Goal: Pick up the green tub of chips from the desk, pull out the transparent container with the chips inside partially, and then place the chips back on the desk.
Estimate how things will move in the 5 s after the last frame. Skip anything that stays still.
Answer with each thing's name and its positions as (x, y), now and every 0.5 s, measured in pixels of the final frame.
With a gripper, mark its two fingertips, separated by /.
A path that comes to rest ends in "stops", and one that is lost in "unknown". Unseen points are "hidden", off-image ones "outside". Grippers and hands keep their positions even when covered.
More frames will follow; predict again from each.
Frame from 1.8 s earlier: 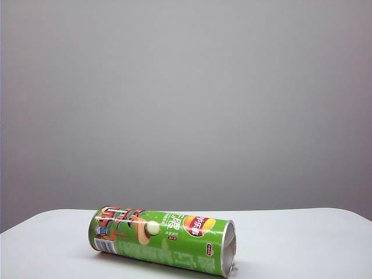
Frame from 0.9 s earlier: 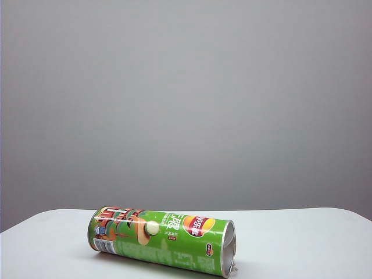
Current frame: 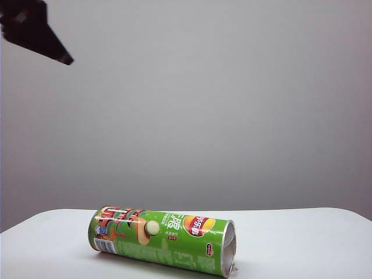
green chips tub: (162, 241) (162, 241) (162, 241) (162, 241) (162, 241) (162, 241) (162, 241) (176, 234) (205, 217) (203, 155) (207, 115)
robot's left gripper: (67, 57)/(70, 60) (84, 92)/(84, 95) (108, 150)/(95, 162) (143, 157)/(113, 182) (150, 191)/(123, 208) (150, 206)/(124, 225) (153, 227)/(127, 249) (154, 237)/(132, 257) (181, 240)/(168, 257) (179, 168)/(178, 179) (190, 134)/(189, 143)
robot's right gripper: outside (348, 62)/(349, 63) (341, 101)/(342, 102) (311, 117)/(315, 120) (302, 122)/(307, 125) (303, 122)/(307, 126) (304, 123)/(309, 127) (314, 138)/(319, 142) (308, 133)/(312, 137) (295, 80)/(307, 94) (310, 42)/(315, 62)

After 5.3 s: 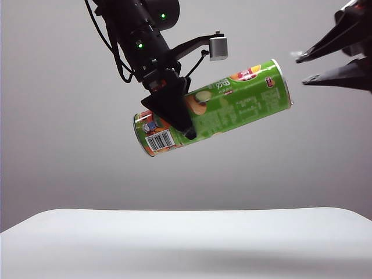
green chips tub: (212, 108) (216, 106) (213, 108) (212, 108) (193, 115) (172, 122) (180, 118) (172, 130) (148, 163) (139, 198) (138, 236)
transparent tray of chips: hidden hidden hidden hidden (229, 106) (235, 109) (225, 108) (215, 121) (189, 159) (184, 194) (182, 232)
robot's left gripper: (195, 129)/(194, 137) (199, 127)/(198, 135) (196, 130)/(195, 137) (192, 130)/(191, 138) (157, 140)/(154, 146) (164, 137)/(162, 142) (168, 135)/(168, 140) (165, 140)/(164, 145) (136, 172)/(135, 177) (122, 212)/(120, 221) (121, 236)/(121, 251)
robot's right gripper: (296, 63)/(302, 83) (273, 72)/(279, 88) (262, 84)/(263, 86) (275, 83)/(276, 85) (298, 84)/(299, 85) (295, 79)/(296, 81) (279, 80)/(280, 81) (270, 49)/(285, 90) (287, 95)/(315, 118) (287, 101)/(319, 111) (286, 100)/(318, 110)

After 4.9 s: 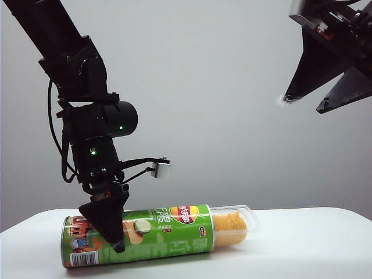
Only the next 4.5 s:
robot's left gripper: (121, 236)/(120, 250) (119, 240)/(122, 258) (120, 224)/(127, 242) (103, 185)/(109, 203) (59, 102)/(68, 107) outside outside outside outside outside
robot's right gripper: (287, 101)/(318, 110) (286, 100)/(318, 110) (286, 100)/(318, 110) (282, 96)/(313, 107) (315, 119)/(320, 120) (319, 64)/(320, 65) outside outside outside outside

